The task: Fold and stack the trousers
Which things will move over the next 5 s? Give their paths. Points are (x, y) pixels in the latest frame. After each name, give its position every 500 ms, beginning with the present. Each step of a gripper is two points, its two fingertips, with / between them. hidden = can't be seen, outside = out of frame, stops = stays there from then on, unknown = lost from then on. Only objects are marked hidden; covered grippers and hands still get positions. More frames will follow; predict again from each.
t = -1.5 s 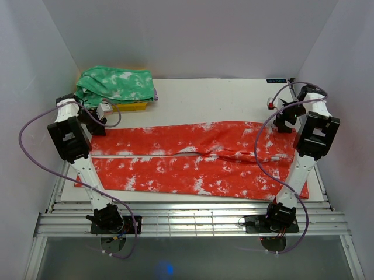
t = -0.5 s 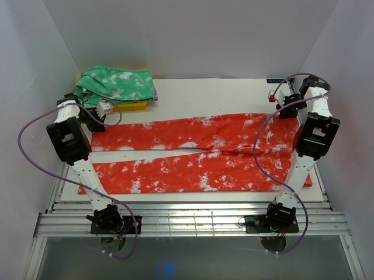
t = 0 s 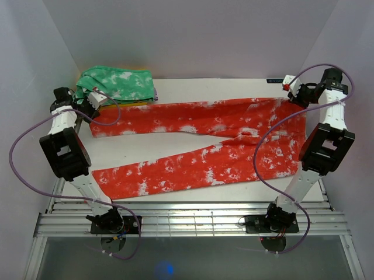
red tie-dye trousers: (206, 146) (204, 155) (202, 165) (196, 153) (194, 155) (200, 159) stops
robot's left gripper: (99, 114)/(99, 114) (92, 140)/(92, 140) (102, 180)/(102, 180) (96, 143)/(96, 143) (82, 132)/(82, 132) (77, 165)/(89, 177) (59, 149)/(74, 162) (71, 155)/(87, 159) (67, 155)/(83, 156) (79, 168)/(89, 167) (72, 171)/(85, 169)
robot's right gripper: (290, 101)/(290, 100) (304, 135)/(304, 135) (297, 170)/(297, 169) (289, 158)/(289, 158) (290, 153)/(290, 153) (292, 179)/(296, 165) (303, 161)/(311, 144) (300, 157)/(314, 156) (296, 162)/(305, 166) (295, 140)/(295, 140) (293, 151)/(294, 151)

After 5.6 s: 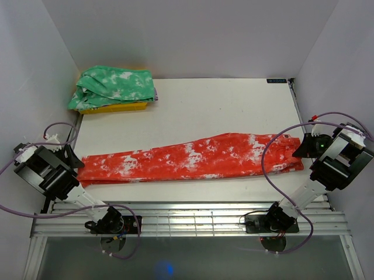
red tie-dye trousers: (198, 159) (196, 158) (193, 157) (193, 156) (193, 158) (193, 158) (193, 158) (194, 158) (194, 158) (192, 163) (192, 163)
robot's left gripper: (74, 168)/(84, 164) (83, 158)/(83, 158) (74, 140)/(74, 140) (69, 155)/(81, 158) (85, 179)/(92, 180) (74, 131)/(90, 140) (175, 110)/(183, 119) (200, 142)/(203, 151) (200, 160)/(202, 165) (197, 165)/(198, 168) (197, 165)/(198, 168)
robot's right gripper: (294, 155)/(294, 155) (294, 156)/(294, 156) (294, 156)/(294, 156) (294, 158)/(294, 158) (294, 165)/(295, 164) (303, 148)/(315, 141) (250, 124)/(256, 117) (223, 129)/(227, 123) (224, 130)/(224, 130) (224, 120)/(225, 118) (220, 138)/(223, 134)

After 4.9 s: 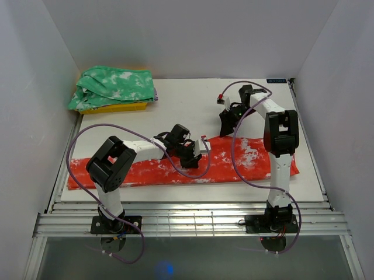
red tie-dye trousers: (192, 163) (192, 163) (193, 160) (191, 159) (191, 159) (193, 154) (198, 145) stops
robot's left gripper: (197, 165)/(198, 168) (197, 165)/(198, 168) (198, 166)/(198, 166) (189, 156)/(195, 168) (165, 154)/(175, 161) (157, 148)/(166, 149) (139, 130)/(151, 131) (110, 132)/(123, 132) (118, 129)/(131, 134) (134, 136)/(146, 143) (140, 150)/(149, 155)
robot's right gripper: (220, 136)/(224, 131) (221, 140)/(221, 140) (221, 131)/(222, 130) (239, 118)/(250, 107) (265, 144)/(272, 141) (275, 151)/(285, 150) (283, 142)/(296, 138) (284, 150)/(298, 146) (284, 161)/(298, 159) (284, 165)/(294, 168) (290, 156)/(290, 156)

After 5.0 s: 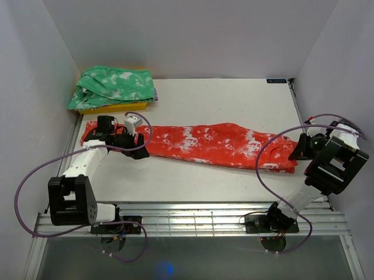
red tie-dye trousers: (196, 145) (199, 144) (202, 145) (205, 145) (207, 145) (196, 144) (190, 143) (196, 144) (202, 144) (210, 144) (215, 145)
robot's left gripper: (140, 150)/(149, 155) (141, 156)/(149, 158) (92, 134)/(105, 130) (90, 144)/(102, 139) (99, 143)/(102, 141) (94, 134)/(94, 134) (88, 122)/(88, 122) (106, 126)/(106, 126) (137, 125)/(137, 125) (168, 129)/(168, 129) (188, 133)/(188, 133)
robot's right gripper: (289, 158)/(289, 158) (287, 162)/(287, 162) (297, 164)/(297, 164) (301, 163)/(301, 163) (303, 162)/(303, 162) (298, 162)/(298, 162) (281, 160)/(287, 157) (283, 156)/(295, 152) (284, 157)/(297, 153) (292, 154)/(306, 153) (289, 161)/(303, 162)

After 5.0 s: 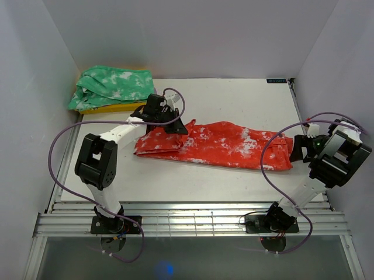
robot's left gripper: (188, 133)/(188, 133) (204, 137)/(204, 137) (206, 137)/(214, 136) (158, 110)/(168, 108) (140, 122)/(152, 119) (138, 123)/(149, 120) (138, 126)/(149, 123) (137, 129)/(148, 129) (153, 135)/(159, 146) (158, 140)/(160, 152) (159, 146)/(158, 160)
robot's right gripper: (289, 161)/(303, 162) (288, 161)/(302, 162) (287, 159)/(300, 160) (257, 124)/(265, 121) (210, 125)/(215, 125) (207, 141)/(213, 141) (206, 143)/(210, 144) (208, 139)/(208, 139) (216, 140)/(216, 140) (216, 142)/(224, 143) (232, 143)/(240, 142)

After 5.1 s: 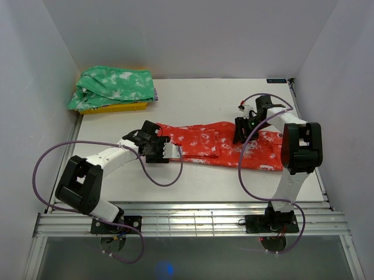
red tie-dye trousers: (220, 145) (220, 145) (220, 145) (220, 145) (220, 145) (215, 144) (181, 137) (187, 135) (195, 136) (202, 138) (204, 139)
robot's left gripper: (159, 145)/(158, 158) (159, 146)/(158, 155) (141, 131)/(148, 143) (139, 144)/(148, 139) (152, 143)/(157, 136) (152, 144)/(152, 144) (124, 130)/(124, 130) (141, 117)/(141, 117) (180, 121)/(180, 121) (212, 131)/(212, 131) (224, 131)/(224, 131)
robot's right gripper: (233, 143)/(241, 143) (235, 144)/(242, 143) (234, 146)/(240, 145) (227, 144)/(232, 143) (218, 146)/(221, 145) (216, 146)/(220, 145) (249, 132)/(260, 131) (241, 140)/(250, 145) (235, 142)/(235, 142) stops

